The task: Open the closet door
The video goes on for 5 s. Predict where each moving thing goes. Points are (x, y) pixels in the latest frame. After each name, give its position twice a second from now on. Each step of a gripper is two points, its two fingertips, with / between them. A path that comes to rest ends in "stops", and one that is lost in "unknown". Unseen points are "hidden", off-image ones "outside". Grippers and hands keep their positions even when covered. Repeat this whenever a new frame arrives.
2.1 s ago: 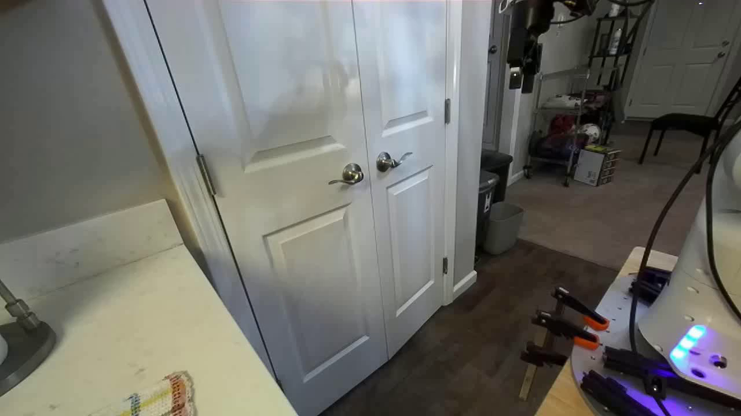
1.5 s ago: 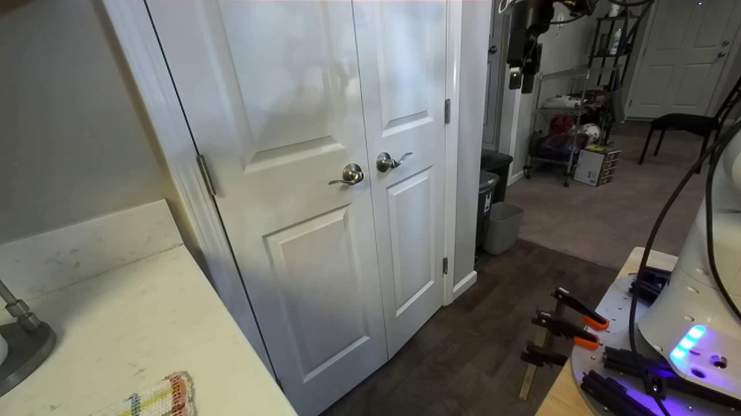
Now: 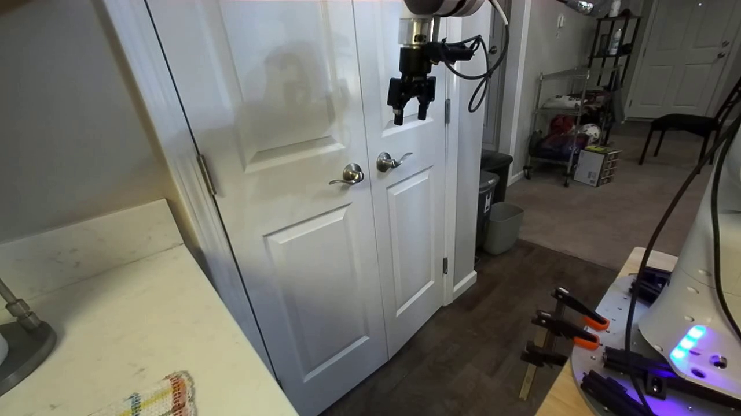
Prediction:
gripper: (422, 120)/(400, 125) (421, 120)/(399, 125) (413, 120)/(391, 125) (380, 128)/(354, 132) (364, 137)/(332, 138) (355, 148)/(326, 151) (354, 153)/(331, 159) (345, 159)/(331, 170) (345, 158)/(334, 170) (345, 159)/(334, 171) (334, 169)/(323, 182)

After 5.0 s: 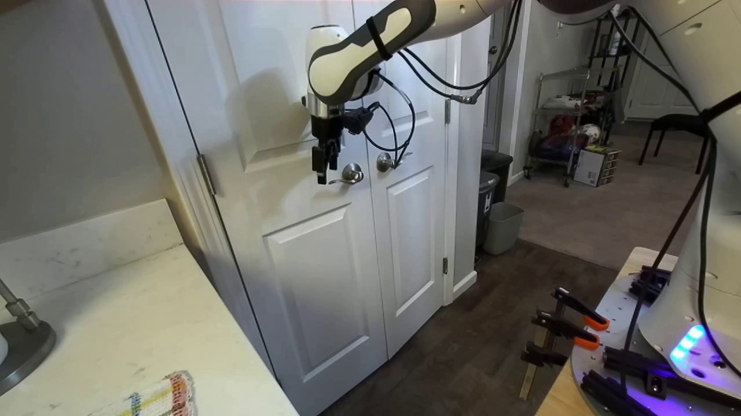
white panelled closet door: (294, 179) (294, 179) (294, 179) (295, 179) (296, 180) (299, 181) (303, 183) (308, 186) stops
gripper: (334, 169)/(323, 182) (330, 181)/(323, 198) (339, 179)/(334, 198) (350, 180)/(346, 199) (350, 181)/(342, 199) (353, 183)/(341, 200) (358, 191)/(346, 207) (358, 201)/(342, 213) (333, 221)/(326, 231) (342, 220)/(340, 226) (360, 204)/(355, 207)

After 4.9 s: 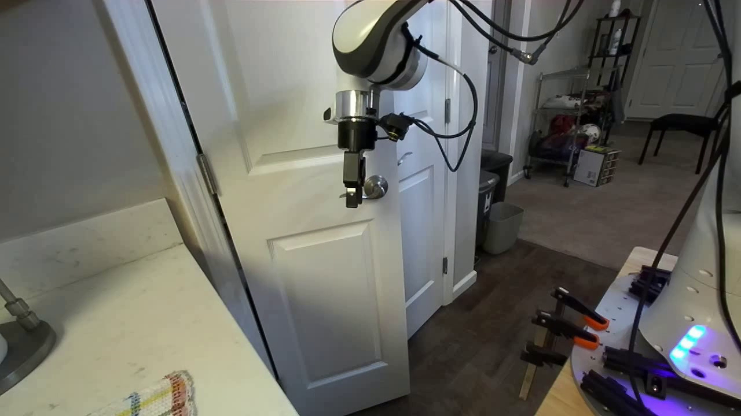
gripper: (358, 204)/(353, 208) (380, 205)/(384, 202) (410, 187)/(414, 181) (439, 176)/(438, 171) (438, 168)/(428, 167) (424, 164)/(410, 171) (430, 151)/(416, 163) (429, 140)/(412, 155) (430, 134)/(409, 150) (436, 132)/(411, 145) (434, 140)/(407, 148)

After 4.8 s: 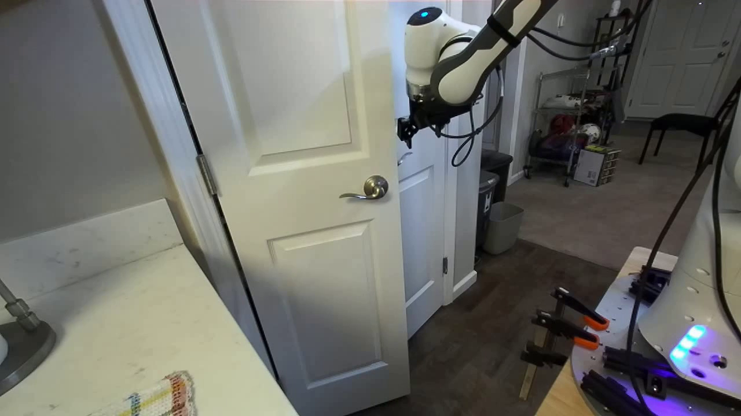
gripper: (437, 136)/(411, 146) (422, 148)/(396, 149) (398, 162)/(373, 155) (400, 163)/(375, 156) (400, 152)/(375, 147) (400, 157)/(374, 154) (409, 153)/(383, 152) (410, 154)/(384, 155) (414, 159)/(388, 163) (416, 160)/(390, 165) (408, 163)/(383, 168)

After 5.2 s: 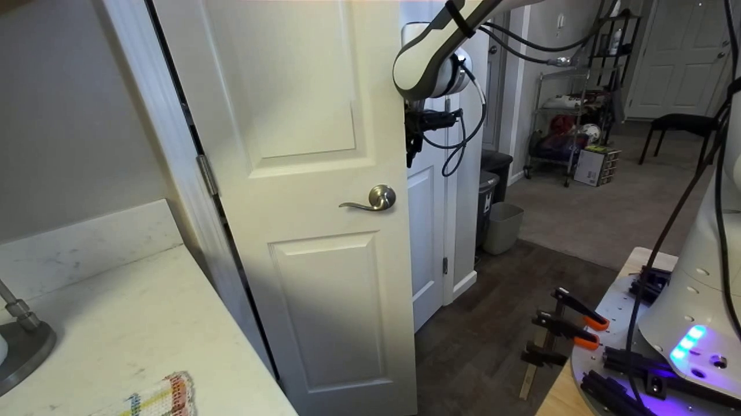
gripper: (407, 167)/(383, 173) (409, 171)/(387, 177) (411, 171)/(388, 178) (417, 171)/(394, 179) (426, 171)/(404, 179) (426, 173)/(404, 181) (424, 175)/(403, 183) (424, 174)/(403, 183) (421, 165)/(401, 170) (418, 166)/(401, 166) (409, 172)/(396, 165)

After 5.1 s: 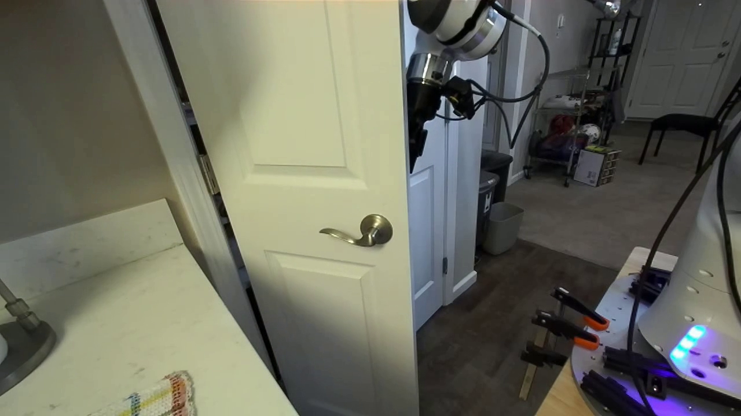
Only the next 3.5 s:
white panelled closet door: (314, 198) (310, 199) (306, 200) (301, 200) (297, 201) (294, 202) stops
gripper: (408, 173)/(395, 166) (394, 194)/(387, 182) (381, 217)/(376, 203) (370, 230)/(365, 216) (355, 240)/(350, 222) (341, 243)/(336, 223) (330, 244)/(326, 220) (334, 240)/(329, 217)

